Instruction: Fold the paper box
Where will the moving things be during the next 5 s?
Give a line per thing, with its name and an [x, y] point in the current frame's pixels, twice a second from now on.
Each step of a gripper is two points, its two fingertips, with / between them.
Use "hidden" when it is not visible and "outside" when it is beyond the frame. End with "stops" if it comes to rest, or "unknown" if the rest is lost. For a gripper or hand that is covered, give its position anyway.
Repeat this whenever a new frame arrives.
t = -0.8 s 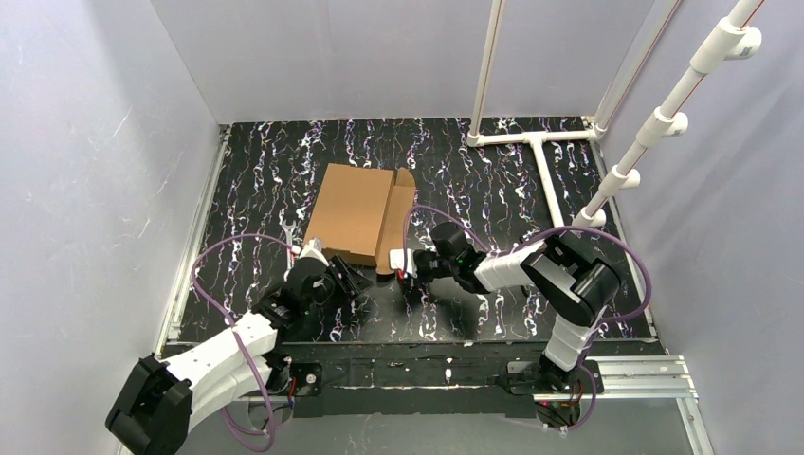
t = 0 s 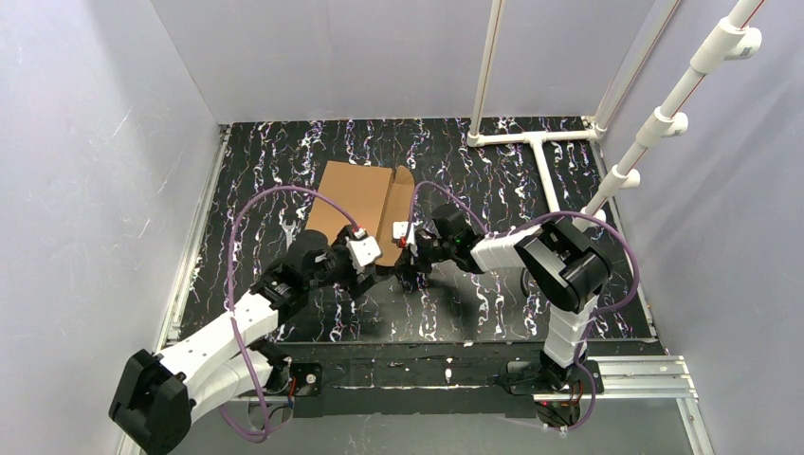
robot's left gripper: [365, 247]/[380, 277] [374, 257]/[378, 277] [381, 250]/[384, 267] [382, 256]/[385, 269] [386, 258]/[387, 260] [387, 259]/[387, 260] [388, 258]/[388, 259] [389, 257]/[389, 259] [388, 256]/[389, 258] [350, 216]/[380, 235] [298, 243]/[329, 232]

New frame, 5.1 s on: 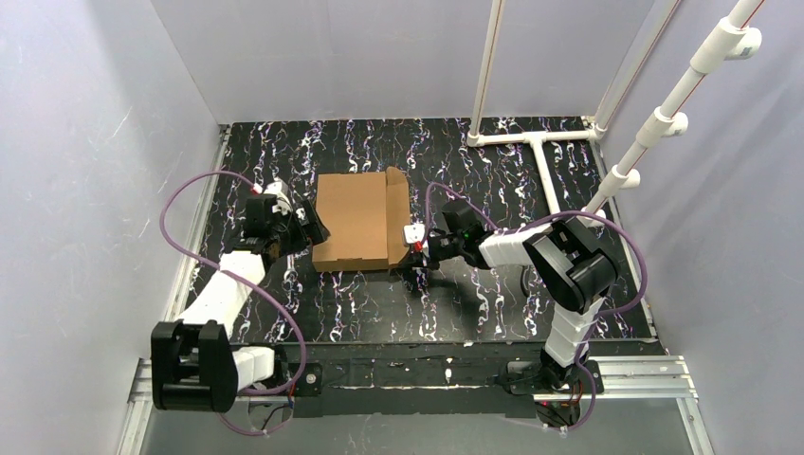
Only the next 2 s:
robot's left gripper: [298, 244]/[329, 233] [313, 248]/[337, 238] stops

